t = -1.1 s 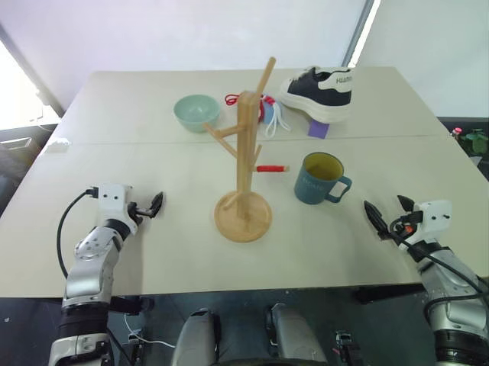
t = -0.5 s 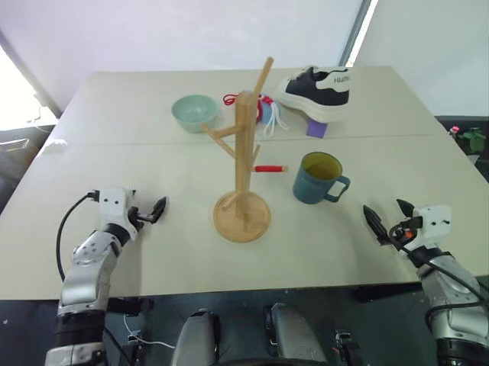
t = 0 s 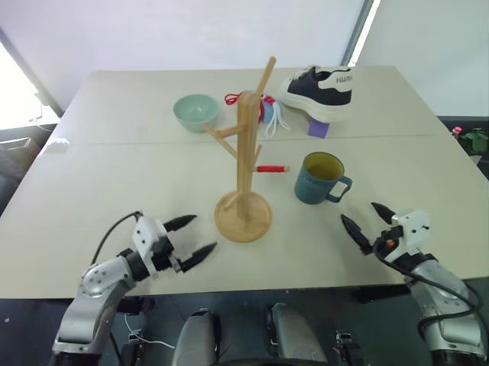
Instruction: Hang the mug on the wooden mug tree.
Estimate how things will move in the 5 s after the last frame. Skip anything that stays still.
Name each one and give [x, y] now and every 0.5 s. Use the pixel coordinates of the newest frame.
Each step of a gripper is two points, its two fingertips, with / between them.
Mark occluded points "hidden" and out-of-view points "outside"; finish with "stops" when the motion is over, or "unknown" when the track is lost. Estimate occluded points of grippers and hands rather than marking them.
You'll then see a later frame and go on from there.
teal mug with yellow interior: [320, 178] [320, 178] [320, 178] [320, 178] [317, 190] [306, 209] [293, 208] [280, 202] [269, 202] [262, 202] [264, 197]
left gripper: [197, 216]/[217, 242] [216, 225]/[233, 259] [220, 225]/[237, 260] [218, 222]/[236, 256] [216, 219]/[234, 253] [211, 214]/[229, 246] [206, 202]/[223, 234] [200, 187]/[215, 221] [204, 182]/[219, 218] [202, 178]/[219, 211] [168, 175]/[195, 188]
right gripper: [341, 213]/[371, 202] [334, 202]/[365, 193] [334, 191]/[366, 185] [332, 188]/[360, 185] [332, 190]/[344, 187] [319, 187]/[322, 183] [297, 173]/[299, 168] [283, 165]/[284, 159] [272, 168]/[275, 157] [278, 172]/[287, 145] [320, 169]/[338, 158]

